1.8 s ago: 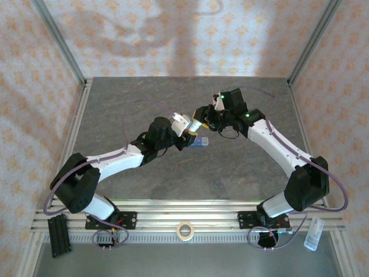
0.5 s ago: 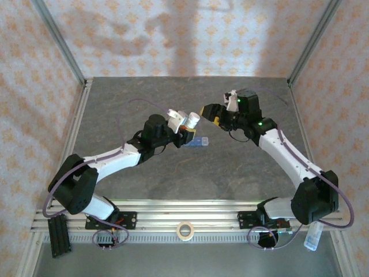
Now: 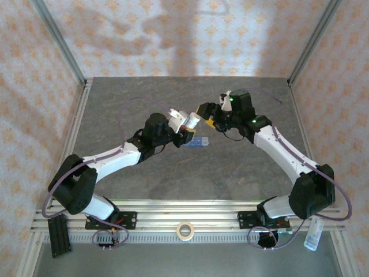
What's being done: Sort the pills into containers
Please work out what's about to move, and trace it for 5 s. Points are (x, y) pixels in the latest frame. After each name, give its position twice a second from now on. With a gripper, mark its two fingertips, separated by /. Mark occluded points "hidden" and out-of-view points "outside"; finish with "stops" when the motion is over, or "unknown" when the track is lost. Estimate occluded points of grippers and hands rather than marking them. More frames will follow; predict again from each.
robot's right gripper: (197, 113)/(206, 120) (192, 115)/(200, 122) (195, 117)/(199, 120) (199, 116)/(206, 120) (200, 111)/(208, 117) (192, 111)/(201, 117) (192, 115)/(197, 118) (194, 113)/(198, 115) (193, 115)/(200, 115) (194, 118)/(204, 119) (197, 113)/(207, 118)

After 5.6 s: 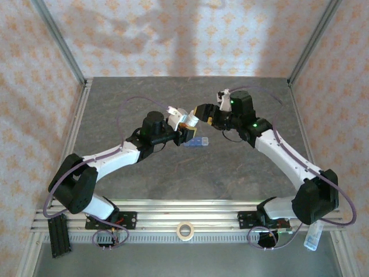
white pill bottle with orange label: (190, 121) (191, 122) (192, 123) (193, 123) (194, 123) (194, 123) (193, 122) (196, 120) (199, 122) (205, 118) (210, 116)
white bottle cap: (195, 114) (196, 115) (197, 116) hidden hidden hidden hidden hidden (233, 126) hidden hidden
robot's left gripper: (190, 124)/(196, 129) (192, 124)/(197, 129) (191, 123)/(197, 128) (190, 119)/(197, 125) (191, 124)/(198, 129) (191, 123)/(198, 129) (189, 123)/(196, 128) (191, 121)/(199, 126) (195, 122)/(202, 128) (200, 118)/(207, 124) (203, 115)/(210, 121)
robot's right gripper: (194, 113)/(203, 118) (193, 114)/(200, 118) (195, 114)/(199, 116) (197, 112)/(201, 113) (206, 105)/(209, 106) (220, 107)/(225, 110) (228, 116)/(233, 118) (228, 123)/(235, 126) (226, 122)/(243, 130) (215, 114)/(232, 122) (208, 116)/(226, 123)

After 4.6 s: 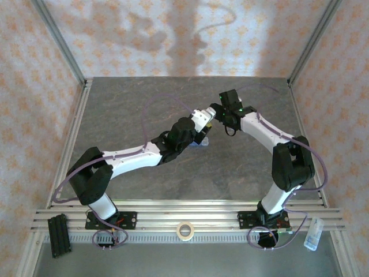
white pill bottle with orange label: (206, 117) (210, 116) (210, 117) (205, 117) (194, 122) (184, 124) (178, 129) (169, 128) (169, 129) (170, 133) (174, 138)
robot's left gripper: (201, 117)/(208, 123) (203, 115)/(210, 121) (204, 117)/(211, 123) (201, 116)/(209, 122) (187, 125)/(194, 130) (180, 123)/(188, 128) (175, 129)/(183, 134) (166, 129)/(174, 133) (165, 130)/(173, 133) (167, 135)/(175, 139) (170, 140)/(178, 144)
robot's right gripper: (212, 113)/(230, 121) (208, 116)/(226, 123) (209, 116)/(227, 123) (210, 118)/(228, 125) (210, 128)/(228, 135) (204, 133)/(222, 137) (196, 137)/(215, 139) (191, 146)/(210, 145) (196, 151)/(215, 150) (202, 131)/(219, 135) (203, 125)/(214, 128)

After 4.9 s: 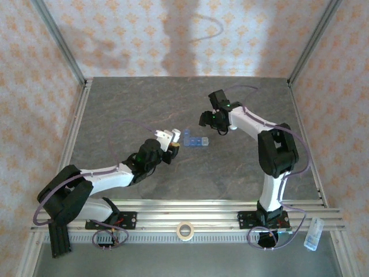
white pill bottle with orange label: (174, 138) (175, 138) (175, 139) (175, 140) (175, 142) (176, 146) (176, 148) stops
blue pill organizer: (195, 141) (195, 141) (195, 141) (193, 147) (192, 148) stops
robot's left gripper: (170, 140)/(177, 144) (172, 141)/(179, 145) (171, 141)/(179, 145) (171, 142)/(179, 146) (171, 146)/(178, 150) (172, 149)/(179, 153) (172, 151)/(179, 155) (172, 152)/(179, 156) (173, 153)/(179, 157) (173, 153)/(180, 157) (171, 156)/(178, 159)
robot's right gripper: (203, 124)/(216, 127) (202, 128)/(211, 130) (202, 135)/(210, 136) (198, 144)/(206, 146) (199, 138)/(212, 140) (201, 143)/(212, 144) (200, 142)/(211, 143) (200, 147)/(210, 148) stops

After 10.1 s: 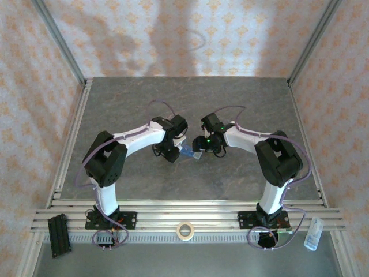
white pill bottle with orange label: (175, 147) (175, 146) (175, 146) (176, 147) (177, 149) (182, 142) (186, 128) (191, 114) (194, 107) stops
robot's left gripper: (165, 154)/(171, 159) (165, 154)/(172, 159) (165, 154)/(171, 159) (166, 154)/(172, 159) (169, 154)/(176, 158) (177, 144)/(184, 148) (182, 133)/(189, 137) (190, 112)/(196, 118) (194, 105)/(201, 111) stops
robot's right gripper: (196, 149)/(207, 150) (196, 149)/(207, 150) (195, 149)/(207, 150) (195, 149)/(208, 150) (198, 150)/(212, 151) (206, 139)/(221, 143) (216, 116)/(231, 123) (223, 106)/(239, 112) (228, 121)/(242, 125) (229, 123)/(241, 127) (229, 125)/(238, 128)

